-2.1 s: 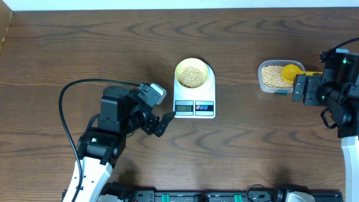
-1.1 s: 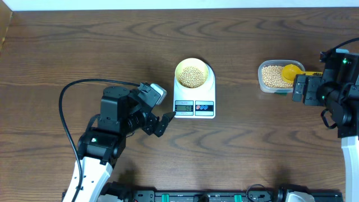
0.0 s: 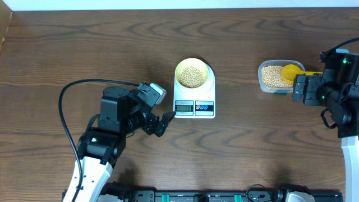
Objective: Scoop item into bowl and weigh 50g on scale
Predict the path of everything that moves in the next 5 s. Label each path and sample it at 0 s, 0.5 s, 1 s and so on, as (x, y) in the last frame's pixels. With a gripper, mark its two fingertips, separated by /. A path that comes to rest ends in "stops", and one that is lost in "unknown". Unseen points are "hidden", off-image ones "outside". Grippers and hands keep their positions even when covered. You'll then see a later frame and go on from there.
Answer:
robot's left gripper: (153, 95)/(174, 113) (163, 101)/(184, 119) (171, 101)/(195, 114) (171, 104)/(195, 115) (170, 103)/(194, 114) (146, 100)/(172, 108) (115, 97)/(145, 101) (109, 106)/(139, 109) (109, 112)/(138, 114) (106, 113)/(135, 114) (105, 114)/(134, 114)

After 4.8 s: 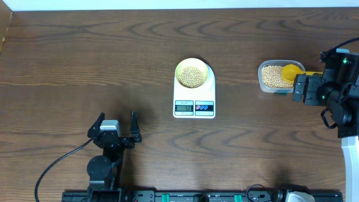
robot's right gripper: (296, 81)/(332, 84) (296, 81)/(332, 84) (296, 81)/(332, 84) (296, 81)/(332, 84) (299, 74)/(337, 76) (289, 84)/(323, 86) (280, 101)/(311, 103) (274, 110)/(306, 111) (273, 112)/(305, 113) (275, 112)/(307, 113) (277, 111)/(310, 113)

